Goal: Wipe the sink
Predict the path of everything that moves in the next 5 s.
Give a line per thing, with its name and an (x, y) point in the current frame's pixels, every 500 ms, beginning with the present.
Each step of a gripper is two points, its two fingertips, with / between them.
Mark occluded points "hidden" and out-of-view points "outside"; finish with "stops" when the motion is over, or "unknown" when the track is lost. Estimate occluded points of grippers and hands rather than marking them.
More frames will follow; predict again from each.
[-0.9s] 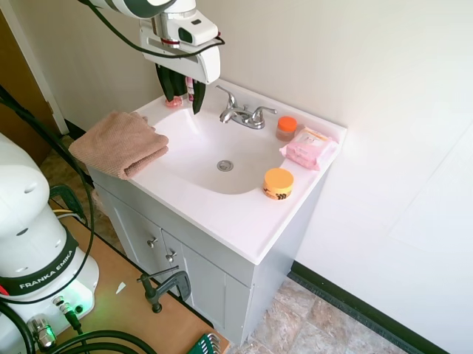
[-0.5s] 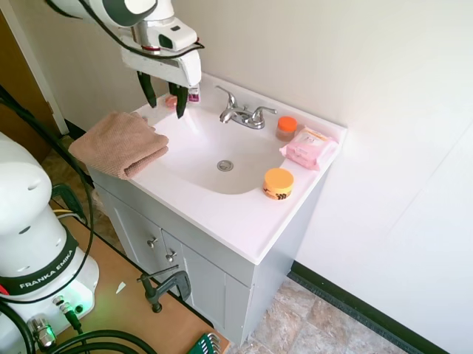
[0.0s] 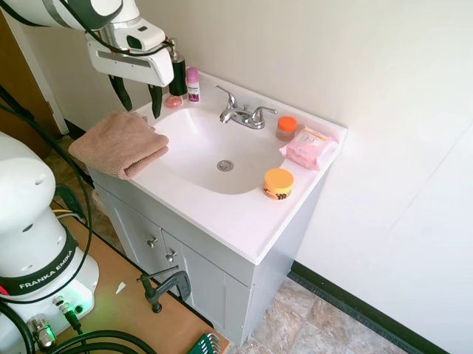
brown towel: (120, 145) (120, 145) (120, 145) (120, 145) (121, 145) (125, 144) (138, 143) (159, 149) (175, 160) (192, 168) (212, 172)
gripper: (154, 112)/(128, 106) (135, 121)/(110, 116) (138, 138)/(114, 134) (140, 139)/(116, 135) (135, 138)/(121, 136) (133, 137)/(128, 137) (146, 135)/(142, 134) (169, 138)/(165, 137) (184, 158)/(180, 156) (202, 163)/(198, 163) (219, 162)/(215, 162)

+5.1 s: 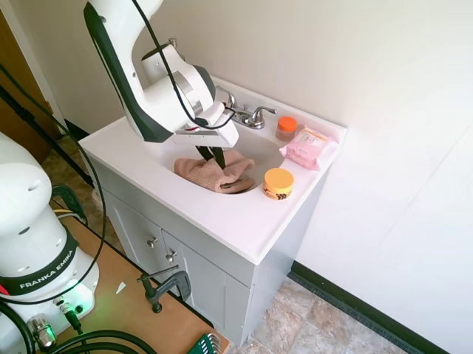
brown towel: (215, 172) (227, 171) (214, 167) (193, 160) (178, 155) (163, 147) (146, 135) (135, 132) (123, 133) (117, 141) (118, 149)
gripper: (221, 162)/(217, 162) (234, 160)/(230, 160) (218, 154)/(214, 154) (193, 152)/(189, 152) (177, 152)/(173, 151) (164, 142)/(160, 141) (151, 122)/(146, 121) (138, 112)/(134, 111) (122, 113)/(117, 113) (114, 115)/(109, 114) (113, 111)/(98, 108)

